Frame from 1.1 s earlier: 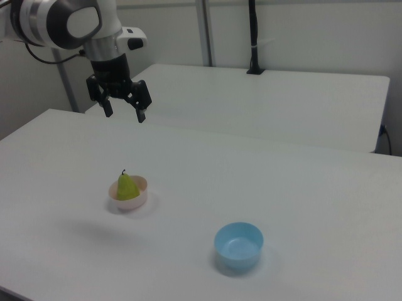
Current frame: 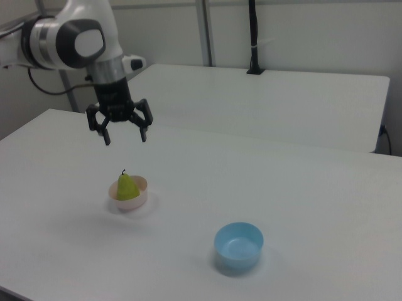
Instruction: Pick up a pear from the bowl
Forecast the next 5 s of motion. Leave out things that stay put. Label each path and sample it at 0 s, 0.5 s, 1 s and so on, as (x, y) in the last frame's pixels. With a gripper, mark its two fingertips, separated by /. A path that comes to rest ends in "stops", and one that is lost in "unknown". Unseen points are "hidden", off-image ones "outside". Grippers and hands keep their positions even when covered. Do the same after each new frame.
green pear: (128, 189) (128, 189) (128, 189) (128, 189) (128, 180) (134, 161) (159, 155) (183, 149) (198, 159) (199, 193) (199, 209)
gripper: (144, 140)/(111, 144) (140, 172)/(110, 175) (141, 185)/(113, 186) (142, 192)/(119, 194) (139, 192)/(121, 194) (138, 158)/(119, 159) (139, 127)/(119, 127) (188, 134)/(168, 131) (213, 168)/(194, 165) (209, 207)/(190, 204) (214, 214)/(187, 208)

